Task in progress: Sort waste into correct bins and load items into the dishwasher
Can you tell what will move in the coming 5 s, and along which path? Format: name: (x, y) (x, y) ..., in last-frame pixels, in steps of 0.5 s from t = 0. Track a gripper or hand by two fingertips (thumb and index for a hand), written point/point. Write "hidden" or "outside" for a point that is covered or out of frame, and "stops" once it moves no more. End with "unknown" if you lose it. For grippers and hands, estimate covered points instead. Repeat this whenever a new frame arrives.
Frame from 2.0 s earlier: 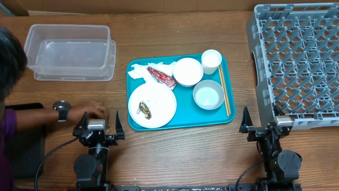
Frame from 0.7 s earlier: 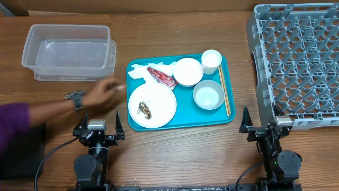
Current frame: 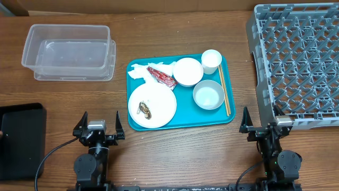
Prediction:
black tray: (20, 141) (46, 122) (56, 123) (55, 125) (55, 126) (55, 126) (55, 126) (58, 127) stops
human hand: (2, 134)/(1, 139) (22, 133)/(30, 144) (42, 145)/(46, 151) (31, 118)/(32, 127) (15, 70)/(15, 87) (24, 65)/(27, 81) (31, 65)/(37, 80) (34, 88)/(38, 95) (37, 87)/(39, 93) (32, 60)/(31, 70) (13, 49)/(10, 59)

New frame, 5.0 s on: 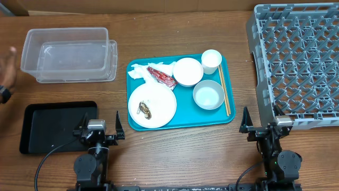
robot's right gripper: (246, 108)/(274, 106) (246, 108)/(274, 106) (246, 108)/(274, 106) (246, 108)/(274, 106) (246, 108)/(274, 106) (246, 108)/(274, 106) (246, 108)/(274, 106) (245, 108)/(274, 106) (246, 108)/(274, 106) (234, 121)/(262, 102) (243, 131)/(269, 105)

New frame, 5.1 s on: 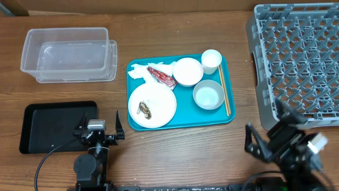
pale grey bowl: (209, 94) (209, 94) (209, 94) (209, 94) (209, 94) (209, 94) (216, 104) (263, 53) (337, 38) hidden hidden
robot's right gripper: (247, 119)/(275, 95) (220, 67)/(245, 53) (188, 84)/(210, 74) (194, 94)/(206, 93) (187, 98)/(198, 96) (193, 103)/(198, 102) (201, 107)/(201, 107) (251, 41)/(251, 41) outside outside outside

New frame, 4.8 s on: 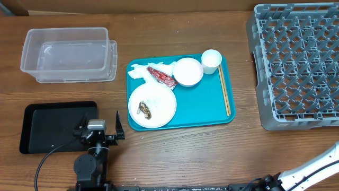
robot's right gripper: outside outside outside outside outside outside outside (233, 36)/(250, 43) (195, 56)/(211, 58) (198, 58)/(208, 59) (201, 64)/(207, 65)

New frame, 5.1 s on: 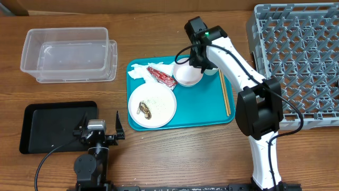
white cup: (211, 63) (226, 40) hidden hidden hidden hidden hidden hidden hidden hidden hidden
robot's right gripper: (202, 65)/(207, 66) (220, 36)/(220, 36) outside outside outside outside outside outside outside outside outside

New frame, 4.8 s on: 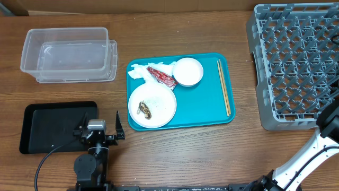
pinkish white bowl: (188, 72) (188, 72) (188, 72) (188, 72) (188, 72) (190, 74) (192, 80) (193, 81) (194, 79) (199, 64) (329, 15)
robot's right gripper: outside outside (287, 11)/(302, 23) (185, 55)/(203, 56) (175, 85)/(189, 80) (185, 97)/(197, 92) (176, 96)/(186, 91) (178, 94)/(183, 92) (181, 94)/(183, 92) (189, 62)/(189, 62) (325, 1)/(325, 1)

